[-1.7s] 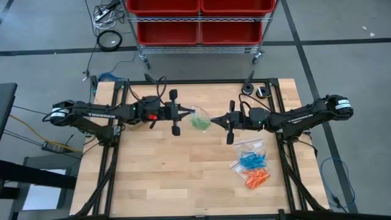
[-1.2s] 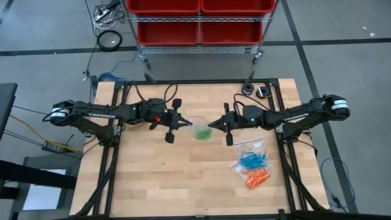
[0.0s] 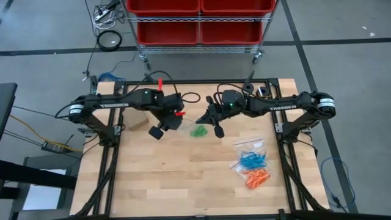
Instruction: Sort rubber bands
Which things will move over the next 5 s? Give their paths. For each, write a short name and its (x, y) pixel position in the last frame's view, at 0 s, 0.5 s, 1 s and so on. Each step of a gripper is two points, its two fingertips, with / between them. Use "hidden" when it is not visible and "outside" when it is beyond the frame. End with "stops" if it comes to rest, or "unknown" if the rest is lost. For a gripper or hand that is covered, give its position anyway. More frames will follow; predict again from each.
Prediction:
clear zip bag of green rubber bands: (194, 127) (189, 123) (186, 115) stops
robot's left gripper: (175, 125)/(172, 129) (178, 113)/(176, 118) (168, 105)/(168, 109) (169, 107)/(169, 111) (164, 108)/(164, 113) (170, 105)/(170, 112) (174, 107)/(174, 112) (174, 109)/(174, 112) (174, 116)/(174, 116) (174, 116)/(173, 117) (175, 108)/(173, 119)
robot's right gripper: (196, 123)/(196, 123) (196, 122)/(196, 122) (198, 112)/(198, 112) (197, 110)/(197, 110) (197, 110)/(197, 110) (197, 109)/(197, 109) (197, 109)/(197, 109) (197, 109)/(197, 109) (197, 108)/(197, 108) (197, 108)/(197, 108) (198, 111)/(198, 111)

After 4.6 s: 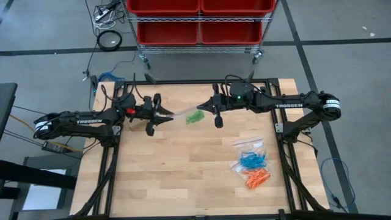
robot's left gripper: (174, 115)/(173, 119) (176, 107)/(174, 118) (190, 105)/(189, 116) (191, 105)/(191, 113) (192, 107)/(192, 111) (191, 109)/(191, 110) stops

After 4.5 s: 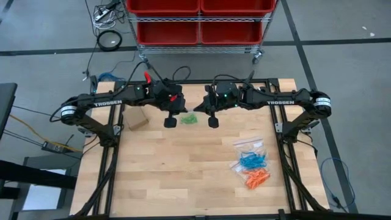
robot's left gripper: (187, 112)/(187, 112) (189, 110)/(189, 110) (190, 110)/(190, 110) (191, 111)/(191, 111) (189, 111)/(189, 113) (187, 113)/(187, 114) (185, 113)/(185, 114) (181, 113)/(181, 114) (177, 112)/(176, 115) (174, 116)/(173, 116) (171, 114)/(170, 117)

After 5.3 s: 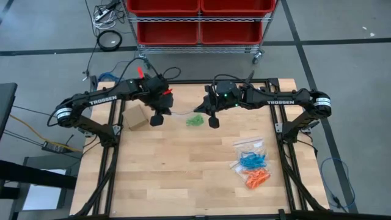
clear zip bag of green rubber bands: (186, 117) (186, 117) (188, 117) (208, 125) (228, 134) (240, 143) (239, 138) (239, 136) stops
robot's left gripper: (171, 114)/(171, 114) (170, 114)/(170, 117) (168, 119)/(168, 121) (165, 115)/(165, 117) (167, 118)/(166, 121) (170, 114)/(170, 117) (170, 113)/(170, 116) (171, 113)/(170, 115) (164, 107)/(164, 110) (154, 106)/(153, 109) (152, 108)/(152, 110)
robot's right gripper: (194, 111)/(194, 111) (194, 110)/(194, 110) (196, 109)/(196, 109) (213, 106)/(213, 106) (237, 132)/(237, 132) (252, 136)/(252, 136) (252, 125)/(252, 125) (245, 123)/(249, 119) (245, 102)/(248, 92) (252, 110)/(253, 101) (248, 115)/(249, 108)

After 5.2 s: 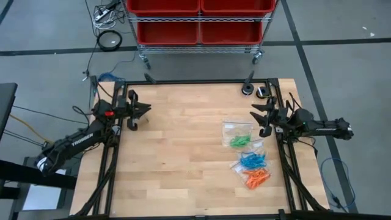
robot's left gripper: (151, 106)/(151, 109) (150, 107)/(150, 110) (150, 117)/(149, 119) (150, 120)/(148, 122) (150, 120)/(149, 123) (150, 118)/(149, 121) (151, 111)/(150, 113) stops

